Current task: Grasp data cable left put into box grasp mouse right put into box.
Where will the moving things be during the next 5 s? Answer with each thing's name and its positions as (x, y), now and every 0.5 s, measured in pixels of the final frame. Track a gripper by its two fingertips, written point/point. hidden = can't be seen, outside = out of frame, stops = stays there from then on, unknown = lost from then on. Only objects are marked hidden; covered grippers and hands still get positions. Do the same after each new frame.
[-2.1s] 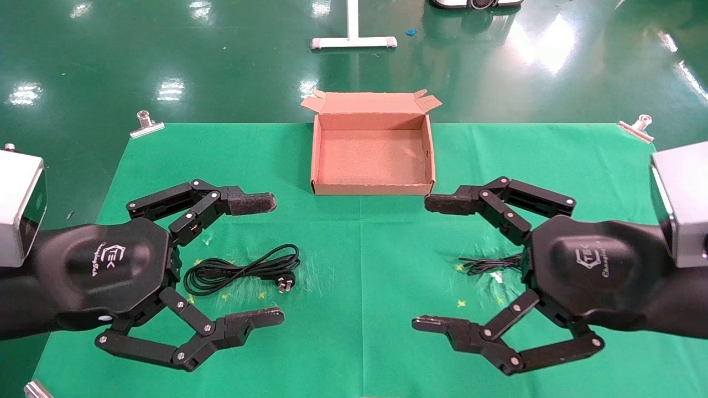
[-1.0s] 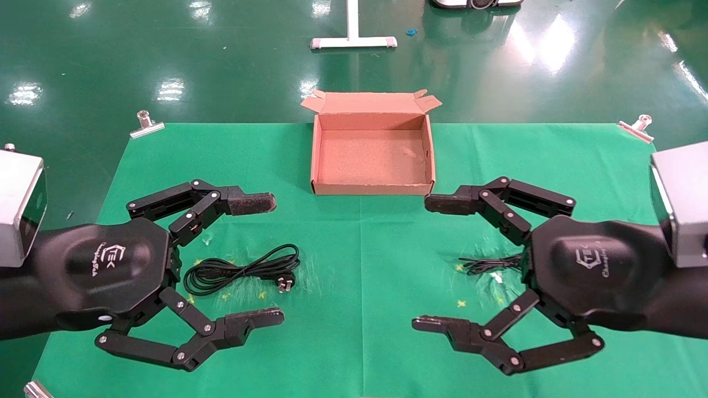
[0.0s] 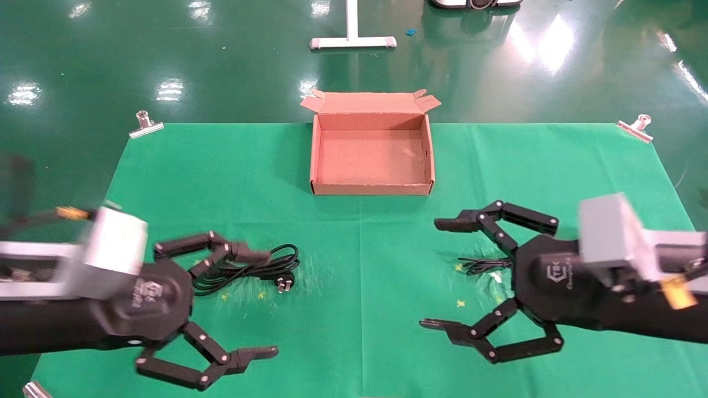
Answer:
robot's left gripper: (266, 342)/(264, 274) (243, 306)/(241, 257) (240, 288)/(238, 244) (242, 281)/(239, 238) (243, 281)/(240, 238) (243, 282)/(240, 239) (243, 282)/(240, 239) (243, 282)/(240, 239) (244, 280)/(241, 240) (245, 274)/(244, 247) (246, 265)/(246, 256)
robot's right gripper: (436, 311)/(446, 236) (441, 306)/(453, 236) (450, 305)/(462, 234) (450, 305)/(461, 234) (451, 313)/(461, 246) (481, 301)/(490, 251) (483, 275)/(494, 232) (483, 270)/(496, 229) (483, 269)/(495, 230) (482, 265)/(492, 234) (482, 256)/(486, 242)

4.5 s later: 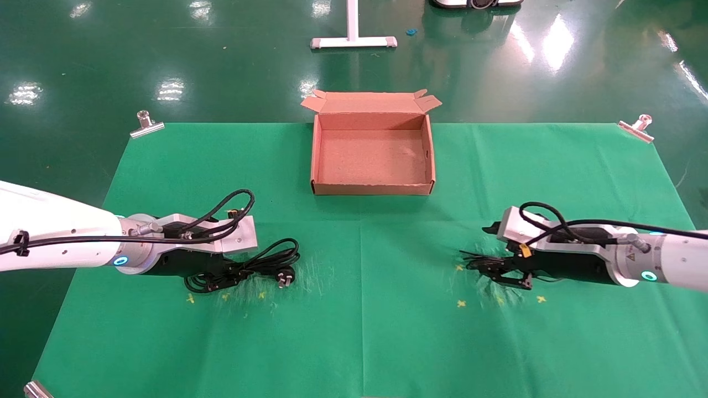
black coiled power cable: (242, 266) (243, 263) (246, 252) (258, 214) (343, 148) (381, 145) (378, 164) stops
black wired mouse: (586, 253) (586, 253) (586, 253) (585, 254) (568, 213) (565, 197) (535, 170) (514, 149) (460, 133) (374, 158) (354, 169)
robot's left gripper: (245, 274)/(244, 247) (246, 265)/(246, 256) (246, 262)/(246, 256) (267, 212)/(267, 206) (346, 146)/(345, 140) (379, 153)/(379, 147) (378, 149)/(378, 140) (303, 93)/(297, 69) (241, 73)/(224, 29) stops
robot's right gripper: (482, 265)/(492, 234) (482, 256)/(486, 242) (483, 250)/(484, 246) (495, 206)/(496, 204) (535, 129)/(537, 127) (560, 103)/(561, 101) (555, 73)/(557, 70) (532, 48)/(534, 45) (454, 24)/(456, 21) (358, 69)/(359, 66) (356, 116)/(356, 113)

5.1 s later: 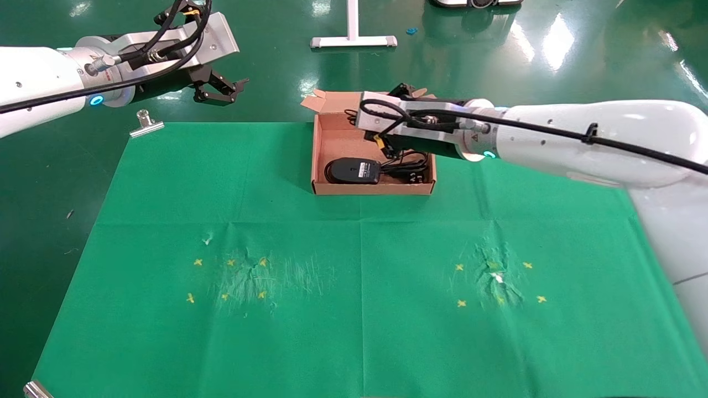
robot's left gripper: (239, 78)/(220, 27) (239, 78)/(220, 27) (239, 78)/(220, 27) (239, 78)/(220, 27) (239, 78)/(220, 27) (251, 112)/(231, 66) (279, 172)/(258, 130) (300, 214)/(280, 168) (296, 261)/(282, 195) (264, 318)/(261, 222) (267, 314)/(263, 220)
robot's right gripper: (359, 117)/(359, 115) (361, 119)/(362, 114) (360, 129)/(364, 110) (365, 167)/(377, 129) (375, 201)/(393, 152) (392, 237)/(410, 177) (424, 293)/(434, 210) (433, 309)/(440, 219) stops

